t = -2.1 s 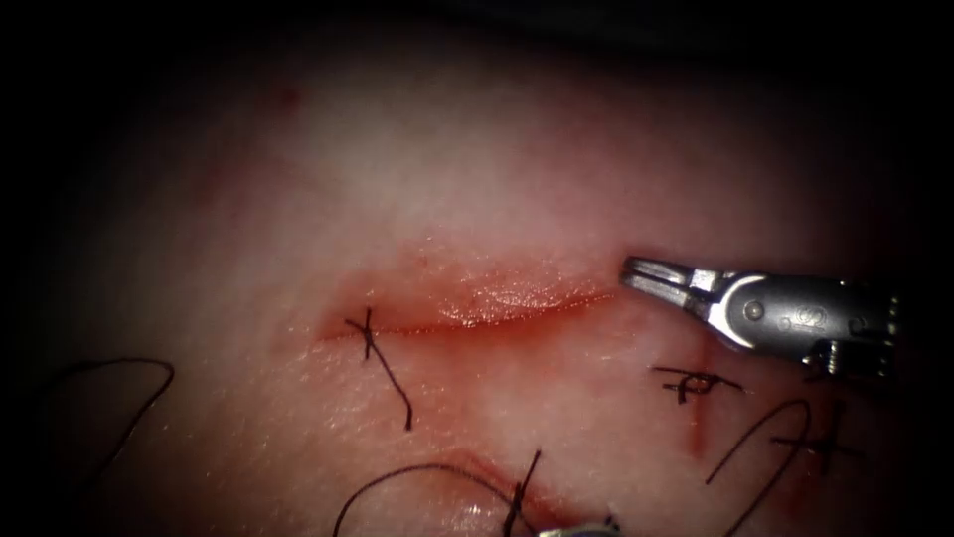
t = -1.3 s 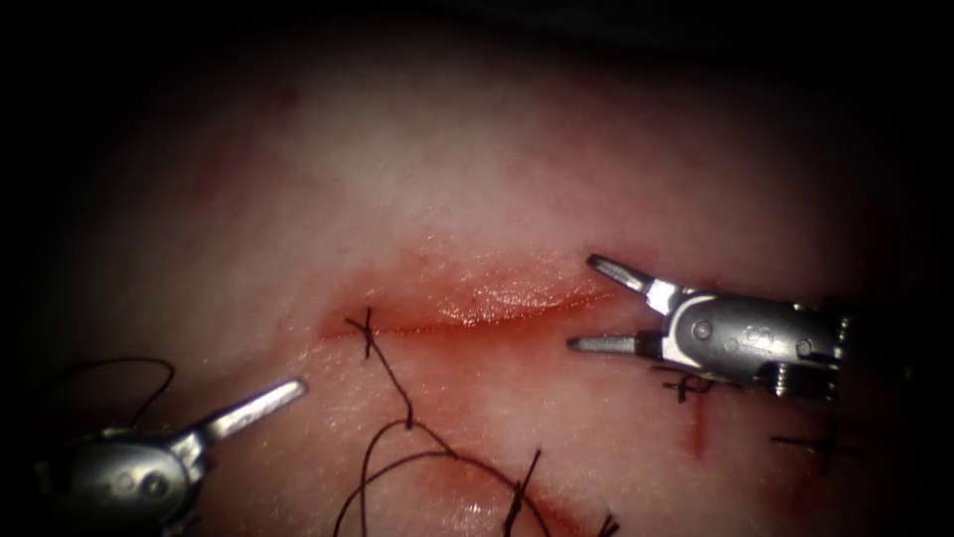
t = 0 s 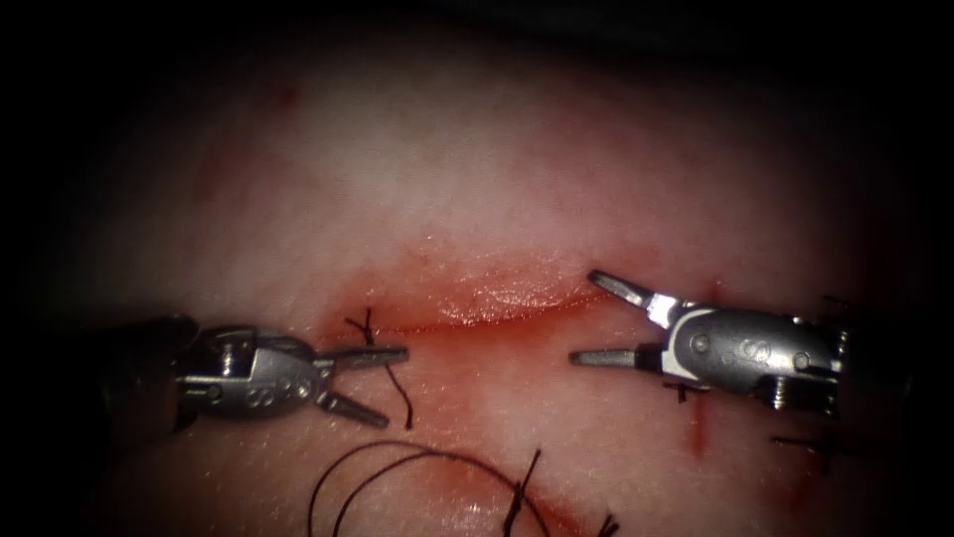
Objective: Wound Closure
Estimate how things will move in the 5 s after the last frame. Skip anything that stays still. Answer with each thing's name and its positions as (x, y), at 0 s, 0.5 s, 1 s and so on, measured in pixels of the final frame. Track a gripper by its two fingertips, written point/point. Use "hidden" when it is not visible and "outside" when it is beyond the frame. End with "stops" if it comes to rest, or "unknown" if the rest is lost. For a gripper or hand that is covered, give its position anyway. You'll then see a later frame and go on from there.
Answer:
short black thread piece: (401, 397) (385, 396) (369, 394) (359, 394) (359, 394) (359, 394) (320, 344) (271, 282) (235, 230) (244, 220) (238, 222)
left gripper: (407, 354)/(386, 424) (394, 368)/(380, 416) (381, 382)/(375, 409) (373, 390)/(371, 404) (373, 389)/(371, 403) (373, 388)/(371, 401) (332, 341)/(331, 355) (282, 282)/(281, 298) (243, 231)/(244, 249) (239, 214)/(241, 249) (182, 235)/(184, 316)
right gripper: (589, 274)/(572, 358) (522, 299)/(516, 382) (456, 323)/(459, 405) (394, 336)/(405, 413) (340, 332)/(357, 399) (285, 329)/(308, 385) (341, 330)/(354, 393) (424, 332)/(424, 408) (499, 331)/(489, 417) (535, 323)/(524, 410) (536, 335)/(526, 421)

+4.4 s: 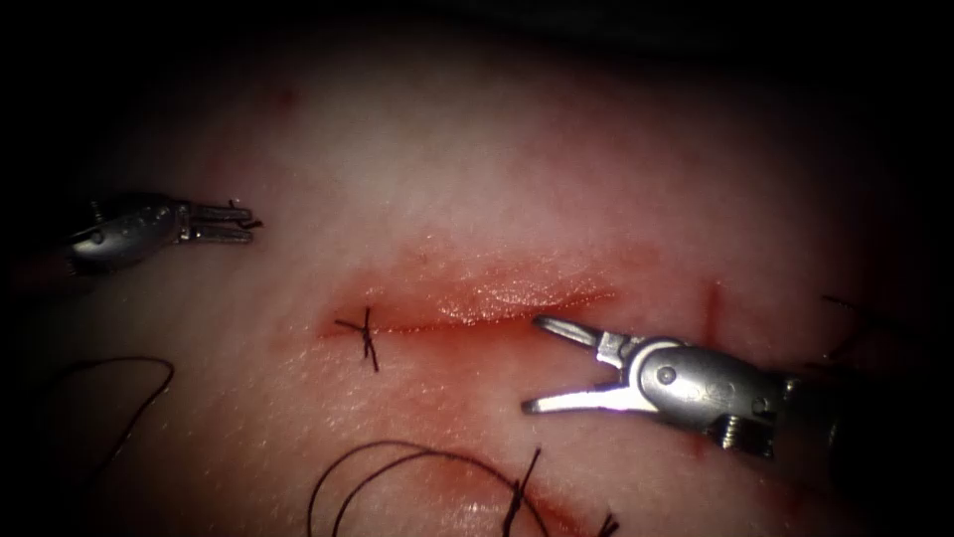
long black suture thread: (134, 406) (134, 406) (134, 406) (137, 410) (142, 416) (202, 401) (275, 381) (295, 375) stops
left gripper: (250, 213)/(252, 237) (194, 216)/(195, 295) (137, 311)/(137, 399) (133, 374)/(132, 439) (163, 415)/(162, 436) (252, 309)/(258, 354) (356, 165)/(370, 251) (299, 151)/(307, 286) (182, 168)/(175, 292) (215, 117)/(203, 191) (293, 107)/(262, 175)
right gripper: (535, 321)/(523, 407) (537, 333)/(526, 419) (536, 342)/(524, 427) (531, 352)/(520, 435) (524, 361)/(514, 444) (518, 368)/(508, 452) (512, 376)/(503, 459) (505, 383)/(496, 465) (494, 389)/(487, 469) (484, 392)/(480, 471) (485, 397)/(481, 475)

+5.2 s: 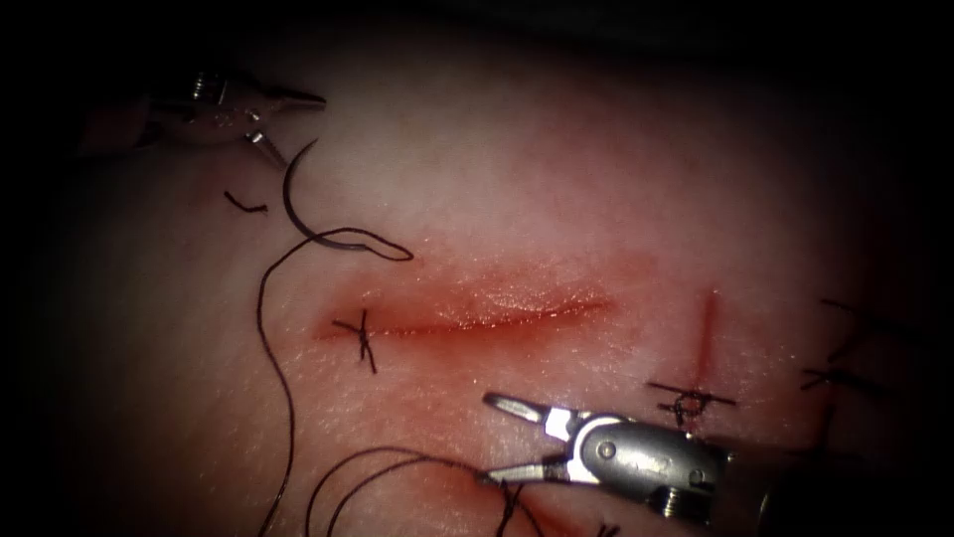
curved suture needle: (303, 209) (304, 211) (310, 212) (334, 185) (360, 149) (374, 180) (373, 205) (375, 212) (375, 211) (374, 208) (416, 222)
long black suture thread: (291, 373) (291, 373) (293, 371) (320, 352) (359, 334) (379, 331) (383, 341) (402, 357) (402, 358) (395, 355) (425, 363)
left gripper: (325, 103)/(286, 169) (312, 148)/(283, 187) (310, 171)/(290, 195) (308, 168)/(300, 181) (332, 141)/(328, 157) (348, 176)/(345, 194) (348, 204)/(344, 217) (345, 208)/(344, 224) (345, 207)/(345, 225) (346, 206)/(346, 224) (357, 200)/(361, 293)
right gripper: (486, 398)/(481, 476) (486, 399)/(481, 477) (486, 400)/(481, 477) (488, 399)/(484, 476) (513, 366)/(482, 452) (477, 279)/(442, 343) (407, 186)/(357, 245) (433, 208)/(399, 242) (432, 202)/(410, 224) (418, 182)/(403, 197) (459, 182)/(448, 195)

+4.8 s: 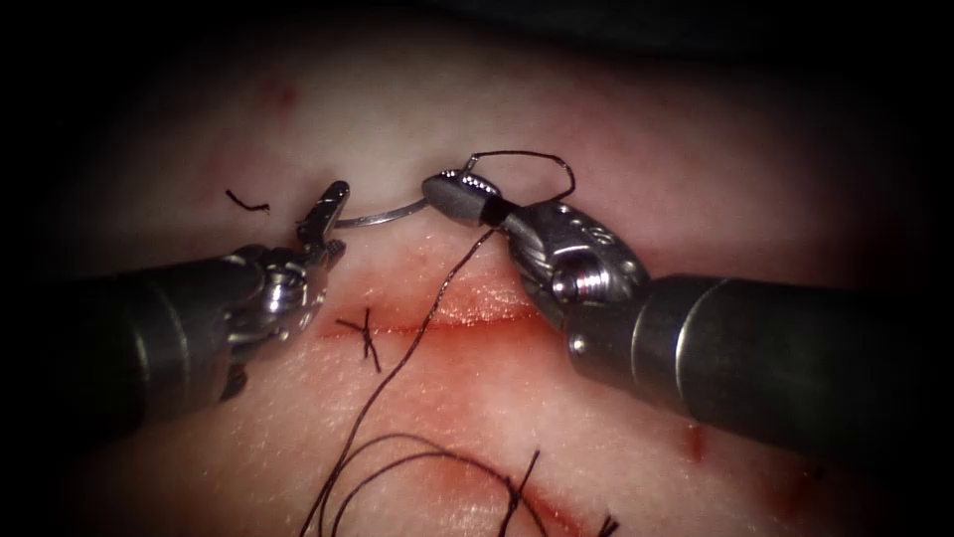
curved suture needle: (394, 209) (449, 242) (513, 276) (489, 287) (463, 303) (443, 315) (438, 315) (442, 318) (461, 311) (509, 287) (521, 280)
long black suture thread: (404, 357) (456, 373) (508, 391) (471, 390) (444, 393) (432, 396) (426, 395) (426, 395) (433, 396) (469, 393) (473, 393)
left gripper: (346, 185)/(341, 246) (373, 224)/(391, 362) (453, 243)/(467, 343) (482, 255)/(487, 351) (490, 286)/(485, 338) (480, 307)/(474, 323) (476, 306)/(472, 320) (475, 312)/(471, 325) (421, 244)/(428, 366) (383, 280)/(384, 434) (429, 270)/(434, 409)
right gripper: (435, 175)/(423, 186) (495, 192)/(484, 209) (558, 225)/(550, 248) (537, 233)/(529, 259) (512, 246)/(504, 275) (477, 252)/(464, 285) (430, 236)/(407, 281) (428, 233)/(409, 268) (445, 240)/(433, 268) (496, 218)/(488, 245) (511, 216)/(508, 248)

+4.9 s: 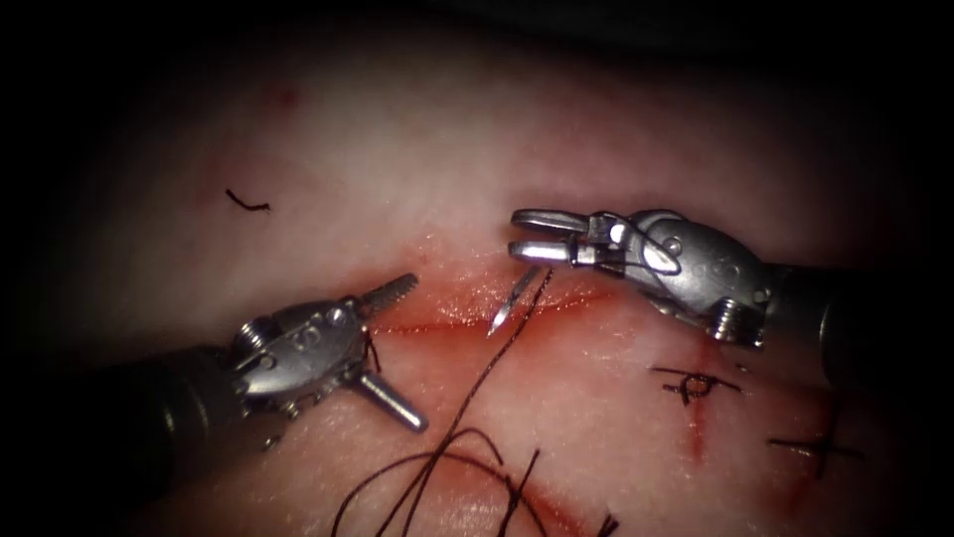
curved suture needle: (523, 280) (514, 276) (497, 286) (495, 288) (489, 282) (481, 281) (471, 286) (471, 287) (470, 290) (473, 285) (482, 274)
long black suture thread: (474, 394) (470, 392) (447, 390) (445, 391) (433, 394) (429, 395) (432, 395) (438, 397) (434, 398) (431, 394) (436, 388)
left gripper: (416, 279)/(423, 428) (481, 233)/(479, 331) (491, 251)/(501, 299) (508, 278)/(506, 300) (499, 275)/(494, 292) (490, 276)/(485, 292) (483, 279)/(479, 292) (483, 280)/(478, 293) (481, 283)/(477, 296) (462, 278)/(462, 317) (399, 270)/(422, 402)
right gripper: (513, 218)/(510, 249) (505, 210)/(502, 242) (483, 220)/(483, 253) (479, 223)/(476, 256) (471, 215)/(452, 298) (469, 215)/(449, 278) (470, 218)/(444, 261) (482, 189)/(440, 268) (470, 195)/(429, 263) (452, 215)/(436, 241) (456, 207)/(444, 234)

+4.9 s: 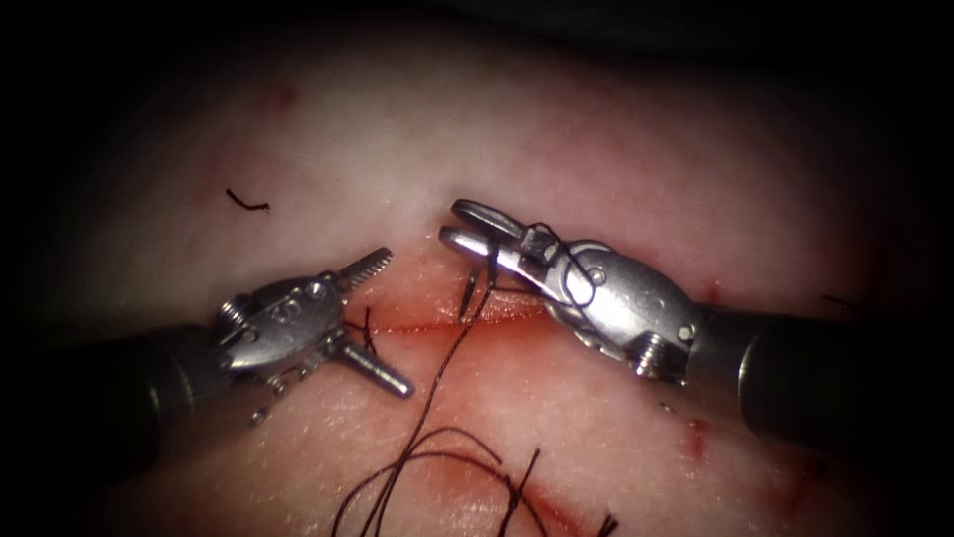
curved suture needle: (479, 274) (493, 272) (454, 280) (444, 285) (442, 290) (438, 309) (430, 352) (425, 363) (423, 354) (411, 355) (396, 355)
long black suture thread: (434, 389) (443, 380) (443, 384) (439, 387) (434, 390) (436, 401) (449, 421) (454, 428) (452, 427) (443, 425) (423, 421)
left gripper: (389, 252)/(410, 392) (437, 343)/(473, 443) (454, 370)/(489, 469) (456, 380)/(489, 478) (454, 385)/(486, 483) (453, 396)/(483, 493) (452, 417)/(479, 511) (450, 430)/(475, 520) (447, 439)/(471, 524) (443, 439)/(465, 522) (438, 442)/(461, 524)
right gripper: (455, 206)/(441, 233) (461, 210)/(453, 237) (421, 224)/(415, 250) (412, 228)/(407, 254) (412, 230)/(407, 257) (407, 247)/(403, 273) (396, 288)/(393, 310) (394, 303)/(390, 324) (396, 300)/(392, 321) (383, 304)/(379, 325) (370, 307)/(365, 331)

